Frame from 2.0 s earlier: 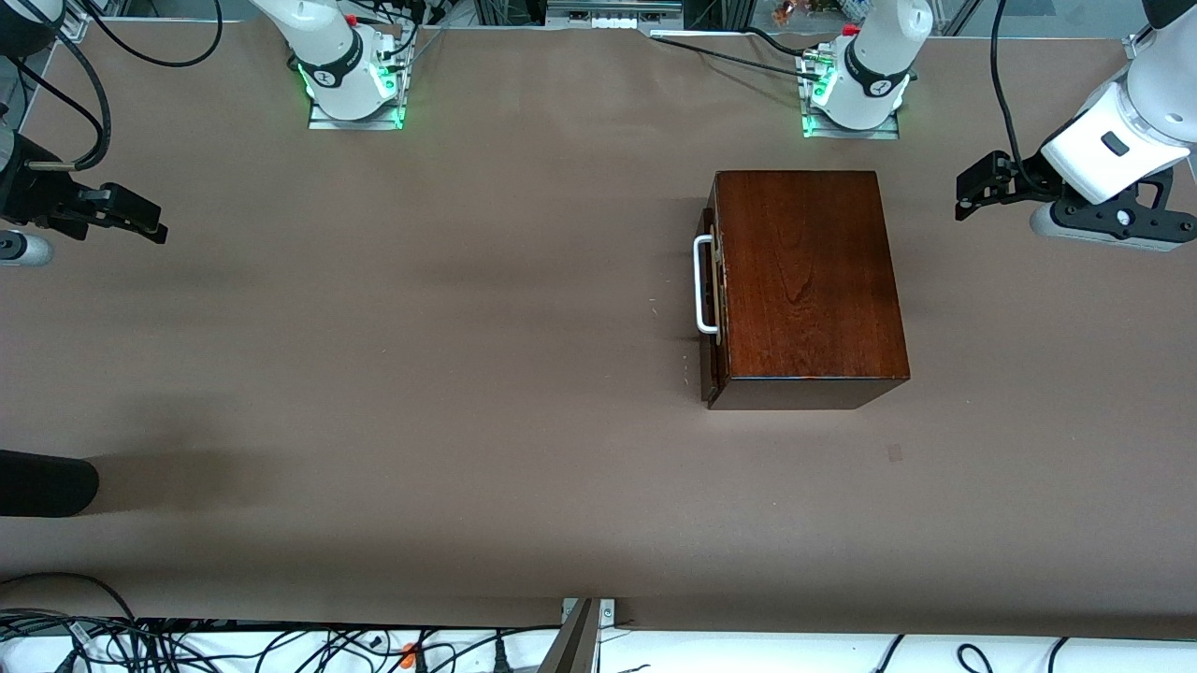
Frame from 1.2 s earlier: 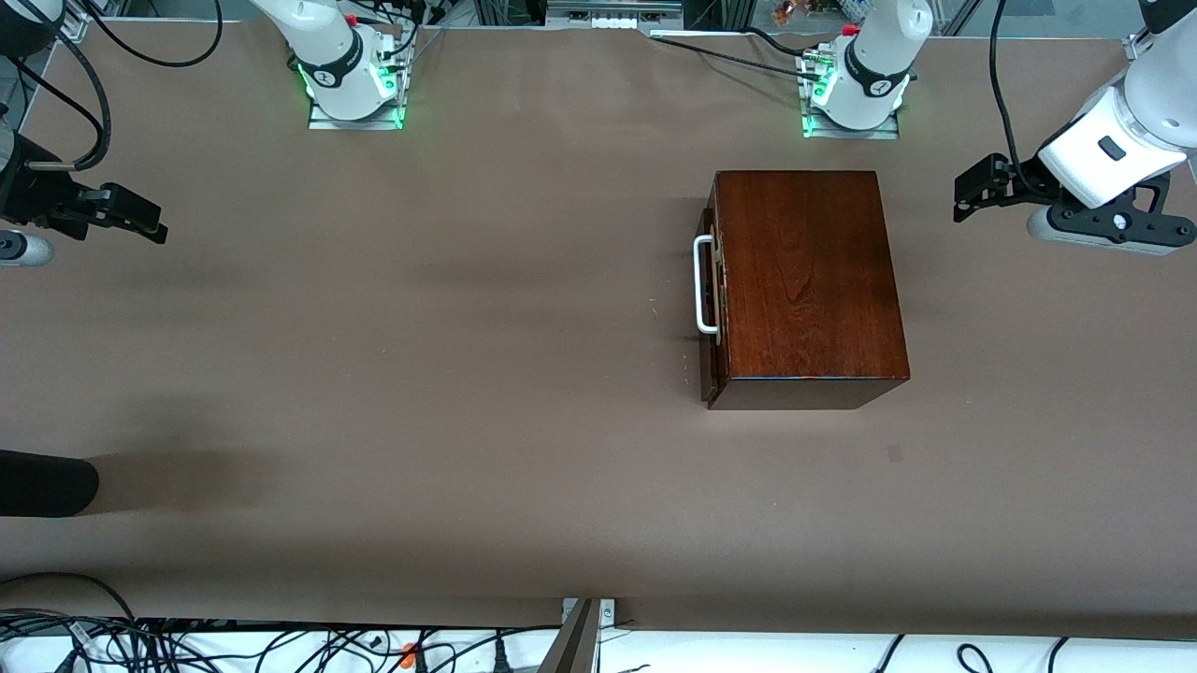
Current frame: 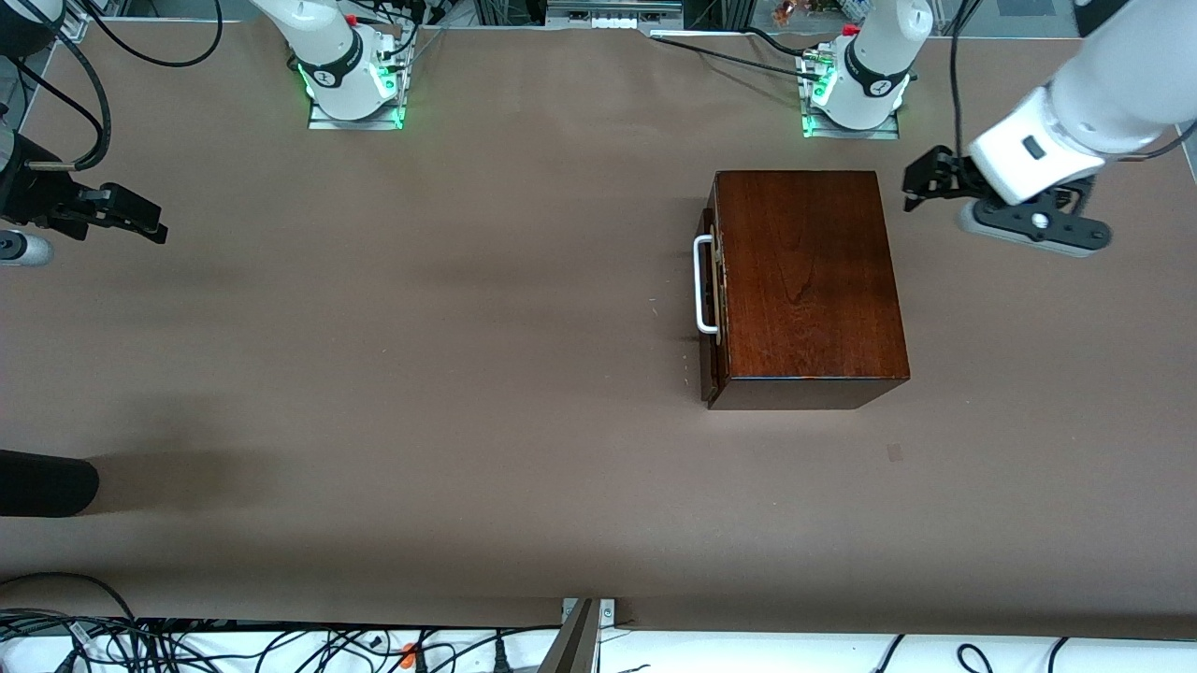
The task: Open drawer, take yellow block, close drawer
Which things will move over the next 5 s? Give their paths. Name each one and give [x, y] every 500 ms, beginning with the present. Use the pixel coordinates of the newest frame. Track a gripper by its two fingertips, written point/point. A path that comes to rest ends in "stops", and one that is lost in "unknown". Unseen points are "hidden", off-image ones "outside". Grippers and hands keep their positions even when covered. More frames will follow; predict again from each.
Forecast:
robot's left gripper: [909, 205]/[981, 222] [807, 233]/[873, 257] [680, 273]/[740, 293] [650, 275]/[707, 292] [653, 274]/[708, 283] [657, 276]/[710, 284] [656, 282]/[709, 288] [650, 283]/[701, 288] [648, 287]/[700, 291] [646, 290]/[698, 292] [637, 290]/[689, 292]

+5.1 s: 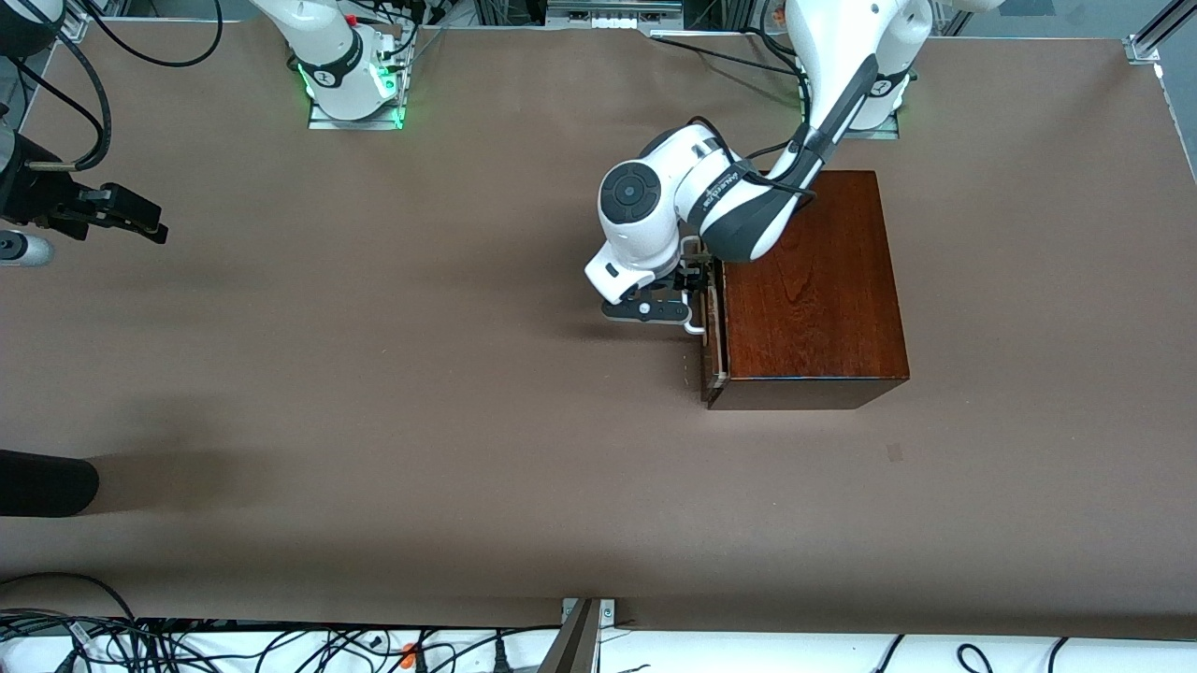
wooden drawer with white handle: [785, 288] [770, 288] [762, 288] [761, 288] [761, 288] [761, 288] [761, 288] [760, 288] [758, 288] stops
robot's left gripper: [634, 289]/[686, 292] [618, 287]/[670, 292] [610, 286]/[661, 292] stops

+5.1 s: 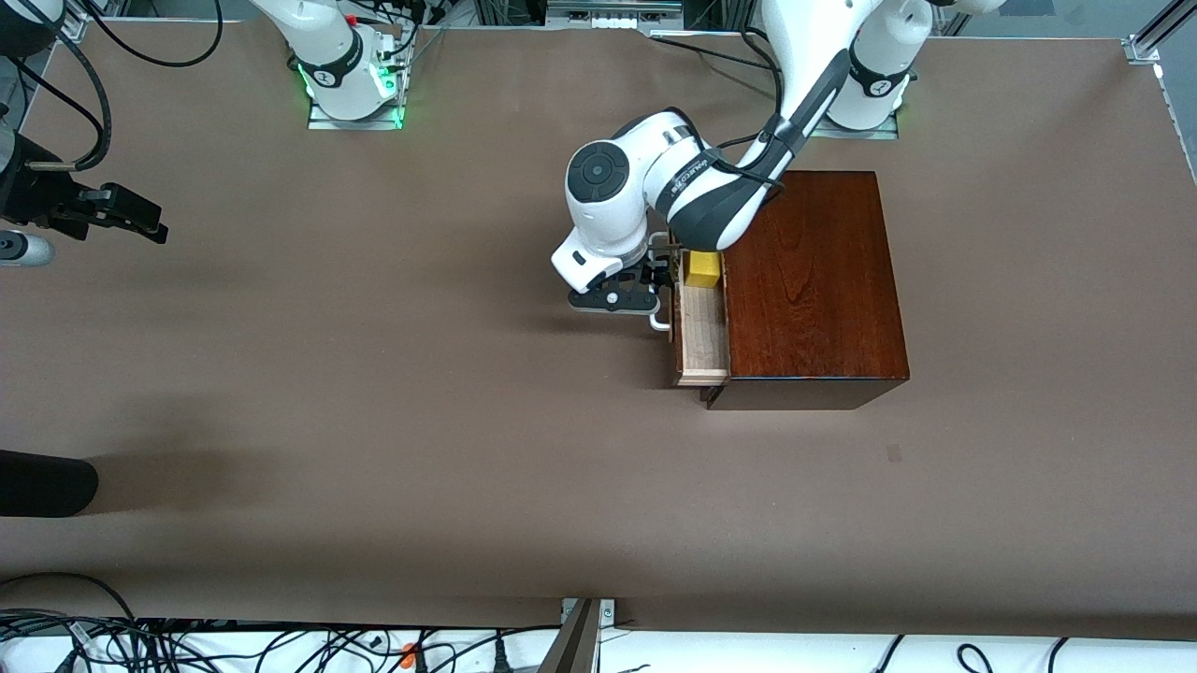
robot's left gripper: [602, 285]/[654, 288] [594, 277]/[648, 279] [633, 253]/[695, 255] [799, 261]/[870, 273] [907, 242]/[980, 255] [943, 232]/[1017, 242] [949, 230]/[1023, 237] [947, 219]/[1021, 226] stops
robot's right gripper: [88, 233]/[161, 237] [89, 233]/[162, 237] [89, 233]/[162, 236] [122, 232]/[189, 238] [319, 199]/[374, 232] [536, 183]/[560, 235] [670, 204]/[670, 257] [700, 217]/[701, 266] [700, 222]/[702, 269] [698, 233]/[699, 279] [699, 251]/[700, 278]

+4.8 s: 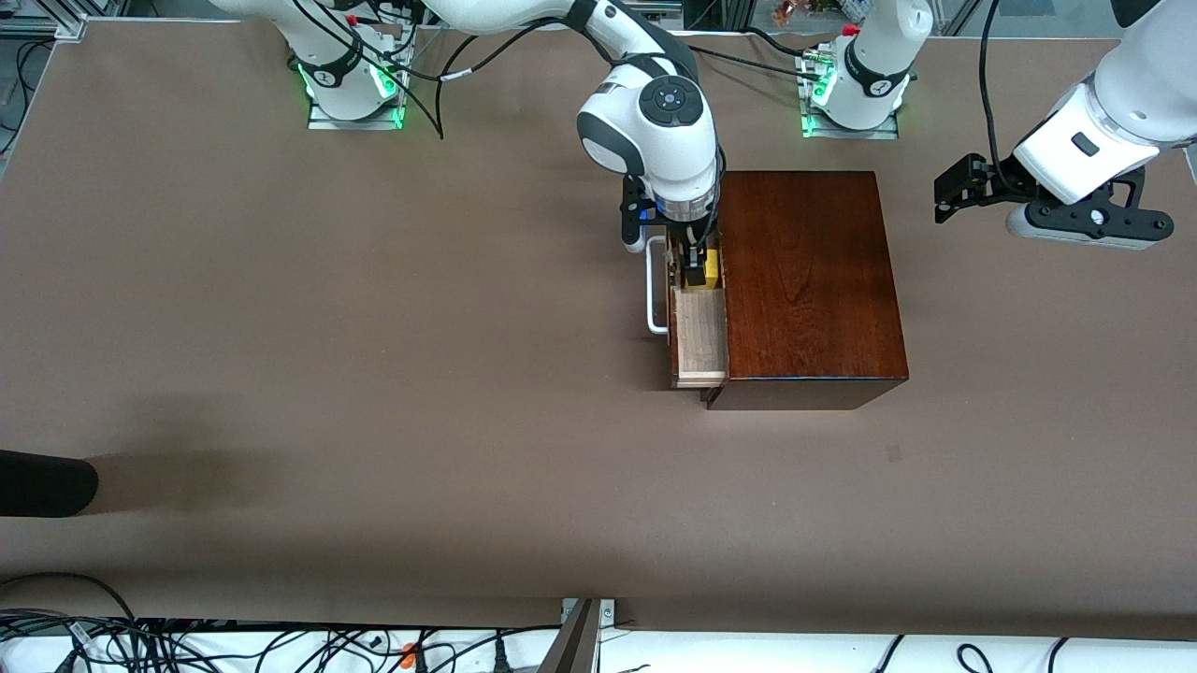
wooden drawer with white handle: [750, 288] [750, 288] [750, 288] [750, 288] [750, 288] [750, 288] [750, 288] [750, 288] [762, 288] [783, 288] [791, 288]
yellow block: [701, 269] [702, 258] [669, 219] [560, 199] [419, 212] [398, 247] [420, 286] [437, 293] stops
robot's left gripper: [940, 216]/[1015, 225] [940, 216]/[1015, 225] [942, 216]/[1017, 225] [916, 200]/[991, 214] [784, 180]/[844, 213] [668, 221]/[702, 275] [607, 261]/[611, 316] [622, 269]/[616, 320] [651, 272]/[647, 324] [674, 270]/[676, 323] [683, 273]/[688, 326]
robot's right gripper: [698, 242]/[699, 282] [700, 245]/[701, 272] [683, 204]/[683, 235] [555, 180]/[567, 214] [387, 195]/[415, 218] [379, 263]/[411, 268] [397, 297]/[427, 296] [422, 298]/[449, 295] [420, 292]/[447, 290] [409, 290]/[442, 289] [372, 279]/[421, 277]

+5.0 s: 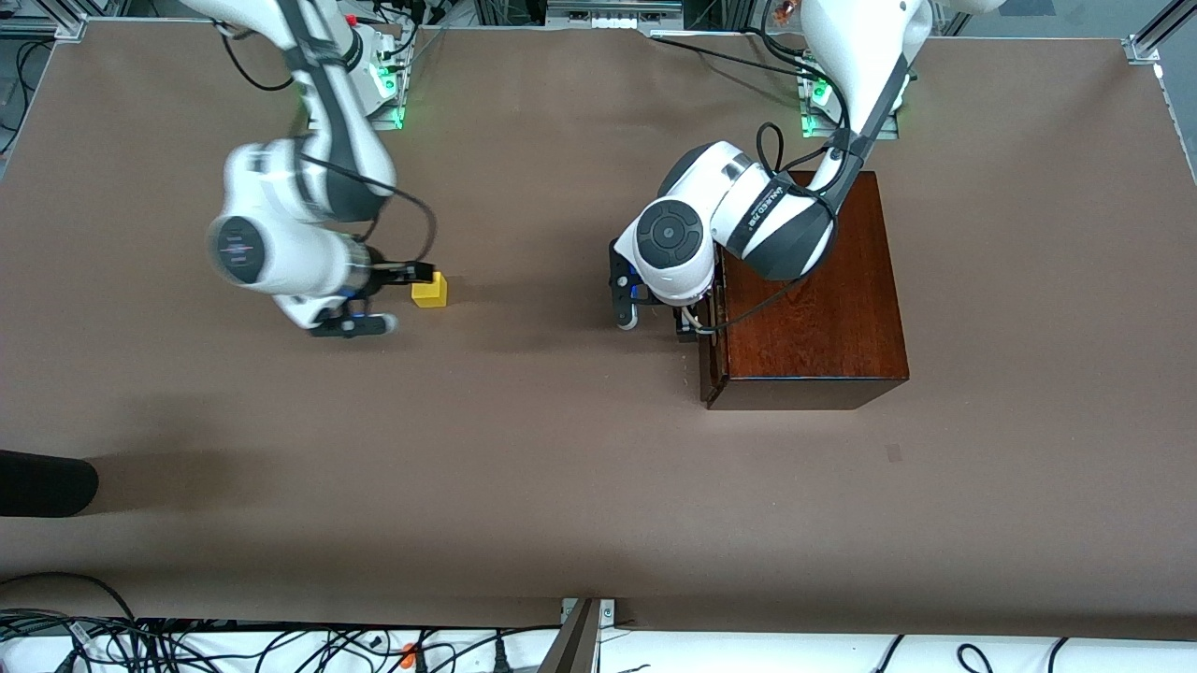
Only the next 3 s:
robot's left gripper: [684, 273]/[688, 326] [690, 267]/[699, 320] [757, 240]/[788, 296] [872, 232]/[927, 280] [969, 251]/[1048, 264] [976, 221]/[1052, 231] unknown
robot's right gripper: [379, 280]/[428, 277] [259, 271]/[320, 270] [149, 229]/[220, 231] [109, 210]/[182, 213] [94, 207]/[167, 212] [95, 209]/[168, 213] unknown

